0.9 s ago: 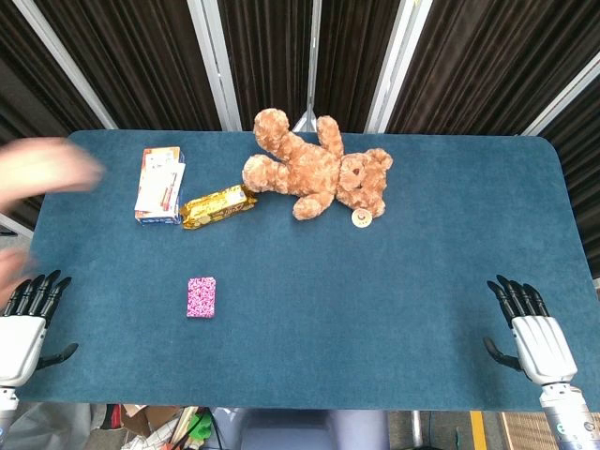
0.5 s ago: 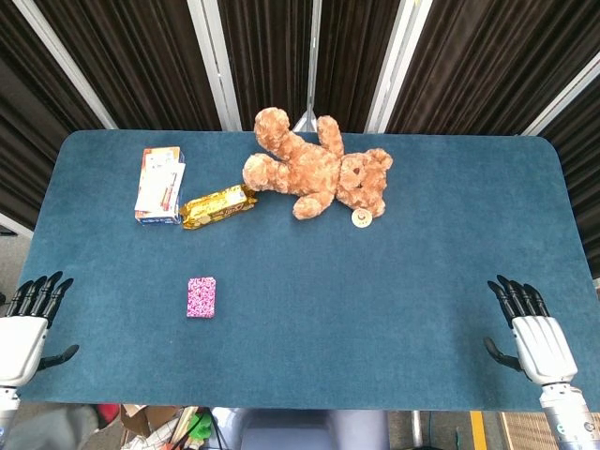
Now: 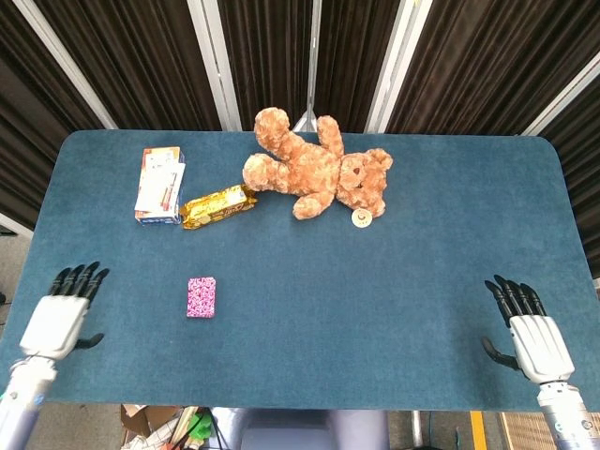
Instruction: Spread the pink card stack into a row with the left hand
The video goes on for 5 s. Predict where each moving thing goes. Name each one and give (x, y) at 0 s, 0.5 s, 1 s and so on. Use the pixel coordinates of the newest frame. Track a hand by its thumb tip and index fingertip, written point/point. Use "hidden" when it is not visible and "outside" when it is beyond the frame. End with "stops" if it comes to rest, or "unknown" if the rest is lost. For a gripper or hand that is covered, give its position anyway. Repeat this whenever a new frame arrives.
pink patterned card stack: (201, 297) (201, 297) (201, 297) (202, 297) (212, 290) (236, 295) (240, 301) stops
left robot hand: (103, 335)/(108, 269) (166, 324)/(177, 267) (191, 322)/(202, 267) (197, 322)/(208, 273) (205, 315)/(220, 266) (230, 320)/(245, 272) (236, 324)/(250, 266) (206, 318)/(219, 267) (197, 321)/(208, 269) (205, 316)/(216, 268) (195, 312)/(206, 263)

